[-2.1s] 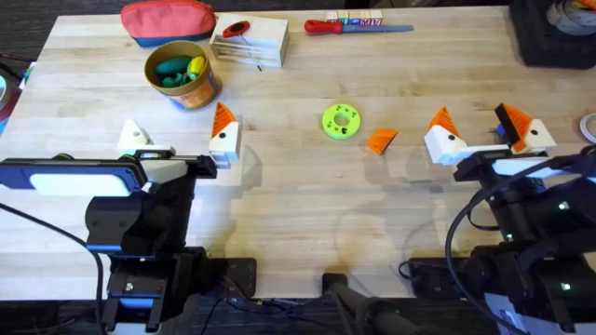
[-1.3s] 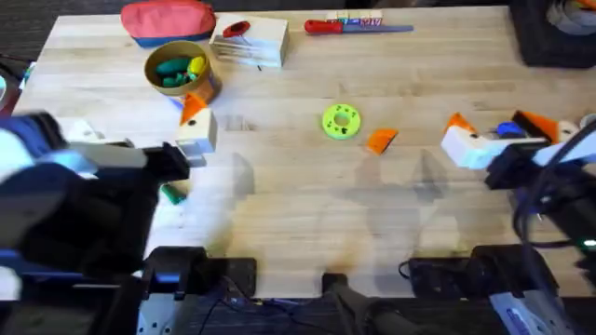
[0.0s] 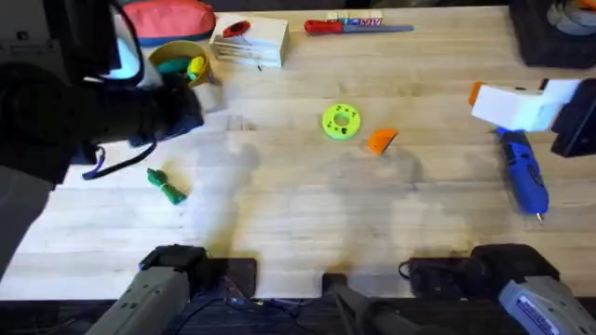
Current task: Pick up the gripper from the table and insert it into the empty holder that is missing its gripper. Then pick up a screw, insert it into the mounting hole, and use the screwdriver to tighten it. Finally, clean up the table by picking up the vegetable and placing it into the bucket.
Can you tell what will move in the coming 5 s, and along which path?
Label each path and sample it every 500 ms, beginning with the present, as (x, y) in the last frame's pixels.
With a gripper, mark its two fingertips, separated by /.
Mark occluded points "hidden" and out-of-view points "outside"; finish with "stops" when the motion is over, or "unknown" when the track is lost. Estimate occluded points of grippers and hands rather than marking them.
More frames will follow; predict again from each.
left gripper: (140, 61)/(207, 74) (284, 20)/(363, 33) (277, 7)/(371, 58) (283, 93)/(356, 156) (272, 129)/(341, 189) (270, 135)/(338, 194) stops
right gripper: (472, 91)/(531, 86) (472, 91)/(531, 86) (472, 91)/(531, 86) (472, 91)/(531, 86) (472, 91)/(531, 86) (472, 91)/(531, 86) (470, 93)/(528, 87) (432, 121)/(481, 109) (398, 139)/(438, 125) (381, 141)/(412, 128) (373, 143)/(391, 134)

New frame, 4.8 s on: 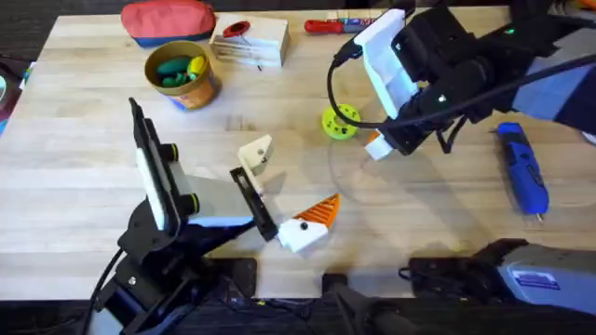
orange gripper finger piece: (382, 140) (377, 144) (385, 133) (432, 87) (335, 138) (290, 147) (288, 153) (289, 157) (292, 163) (285, 163) (277, 157)
left gripper: (270, 135)/(338, 194) (270, 135)/(338, 194) (270, 135)/(338, 194) (270, 135)/(338, 194) (272, 138)/(339, 194) (268, 138)/(336, 187) (267, 137)/(335, 186) (270, 139)/(338, 192) (276, 142)/(341, 201) (278, 144)/(342, 203) (271, 140)/(337, 193)
right gripper: (371, 142)/(396, 130) (375, 144)/(384, 139) (385, 133)/(392, 128) (434, 89)/(441, 78) (341, 144)/(345, 149) (298, 150)/(303, 157) (297, 156)/(301, 165) (300, 161)/(304, 171) (304, 163)/(309, 173) (296, 161)/(301, 172) (285, 153)/(290, 164)

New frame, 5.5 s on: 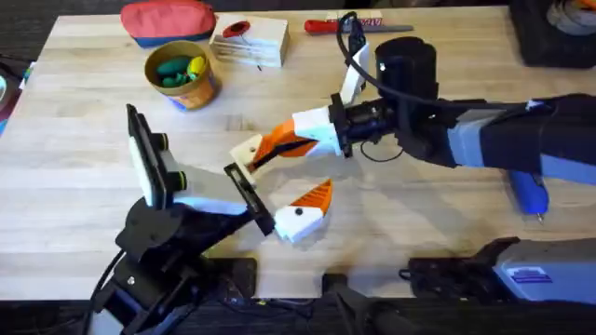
orange gripper finger piece: (269, 151) (280, 160) (288, 162) stops
left gripper: (262, 134)/(331, 179) (307, 149)/(341, 198) (315, 156)/(344, 207) stops
right gripper: (273, 142)/(279, 154) (271, 141)/(286, 156) (274, 128)/(288, 150) (314, 51)/(337, 70) (339, 111)/(361, 105) (332, 133)/(351, 122) (337, 132)/(348, 125) (341, 128)/(347, 123) (345, 120)/(351, 115) (349, 111)/(355, 107) (330, 100)/(335, 95)

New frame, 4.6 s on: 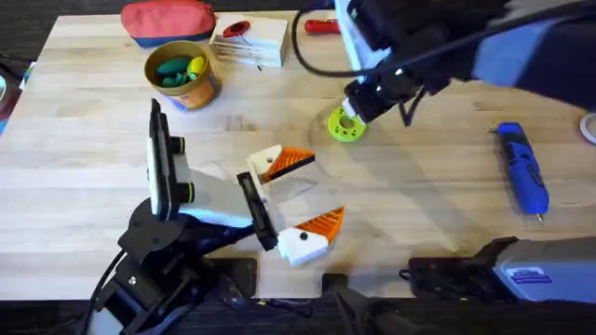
right gripper: (350, 110)/(356, 105) (325, 97)/(329, 93) (284, 130)/(289, 126) (270, 155)/(275, 151) (271, 159)/(276, 154) (268, 161)/(273, 156) (267, 161)/(272, 156) (267, 162)/(273, 157) (267, 163)/(274, 157) (265, 163)/(280, 152) (260, 162)/(288, 143)

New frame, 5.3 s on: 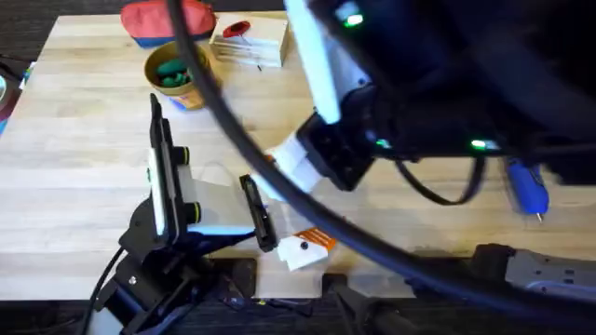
orange gripper finger piece: (289, 165) (291, 165) (305, 186) (303, 184) (301, 181) (301, 181) stops
small black screw: hidden (273, 161) (282, 186) (280, 184) (279, 182) stops
blue electric screwdriver: (523, 169) (523, 169) (523, 169) (523, 169) (523, 169) (523, 169) (523, 169) (523, 169) (521, 169) (524, 150) (529, 125)
left gripper: (318, 161)/(345, 217) (319, 161)/(345, 217) (332, 183)/(332, 186) (329, 180)/(330, 182) (326, 176)/(328, 179) (326, 175)/(328, 178) (324, 172)/(326, 175) stops
right gripper: (258, 161)/(293, 138) (338, 145)/(399, 112) (353, 191)/(397, 159) (365, 181)/(413, 156) (377, 172)/(430, 152) (472, 128)/(526, 120) (492, 138)/(552, 138) (485, 151)/(543, 150) (488, 153)/(521, 149) (503, 130)/(530, 127) (521, 101)/(548, 100)

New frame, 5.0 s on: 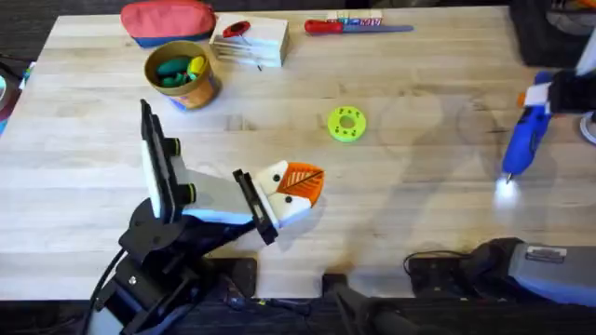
blue electric screwdriver: (529, 125) (487, 75) (444, 26) (320, 65) (298, 69) (294, 79) (291, 83) (290, 83) (288, 82) (338, 33) (391, 14)
right gripper: (521, 101)/(548, 100) (495, 53)/(500, 50) (469, 4)/(452, 0) (311, 41)/(333, 11) (279, 56)/(304, 27) (275, 66)/(300, 40) (273, 69)/(297, 44) (270, 69)/(295, 44) (268, 68)/(292, 43) (325, 25)/(346, 5) (378, 35)/(395, 12)

